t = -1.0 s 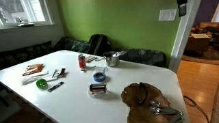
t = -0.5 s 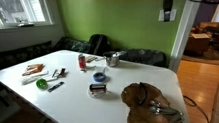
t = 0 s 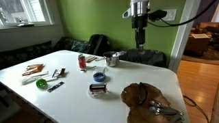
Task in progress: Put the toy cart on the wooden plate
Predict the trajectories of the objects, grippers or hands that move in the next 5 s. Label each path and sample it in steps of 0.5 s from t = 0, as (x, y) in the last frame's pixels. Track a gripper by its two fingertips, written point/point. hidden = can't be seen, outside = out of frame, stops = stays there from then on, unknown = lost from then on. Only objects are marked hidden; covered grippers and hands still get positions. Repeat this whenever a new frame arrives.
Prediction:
red and black toy cart: (98, 89) (98, 89) (98, 89) (98, 89) (98, 89) (98, 89) (98, 89) (97, 88) (96, 82) (117, 76) (150, 89)
gripper: (139, 48)/(141, 52) (129, 64)/(134, 69) (124, 68)/(129, 74) (110, 73)/(117, 81) (107, 72)/(112, 80) (103, 75)/(103, 85) (99, 81)/(98, 91) (97, 87)/(97, 92) (94, 81)/(95, 87) (116, 75)/(116, 81) (150, 87)/(151, 95)

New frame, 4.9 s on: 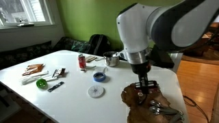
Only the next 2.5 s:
red and black toy cart: (146, 87) (171, 97) (156, 91) (152, 97) (146, 104) (145, 106)
black glasses: (143, 93) (143, 93) (143, 93) (143, 93) (137, 94) (134, 93)
metal measuring spoons: (166, 111) (166, 111) (166, 111) (166, 111) (164, 110) (164, 107)
gripper: (145, 85)/(146, 93) (169, 95)/(171, 104) (154, 88)/(156, 96) (149, 94)/(151, 102) (143, 99)/(147, 110) (139, 87)/(147, 103)

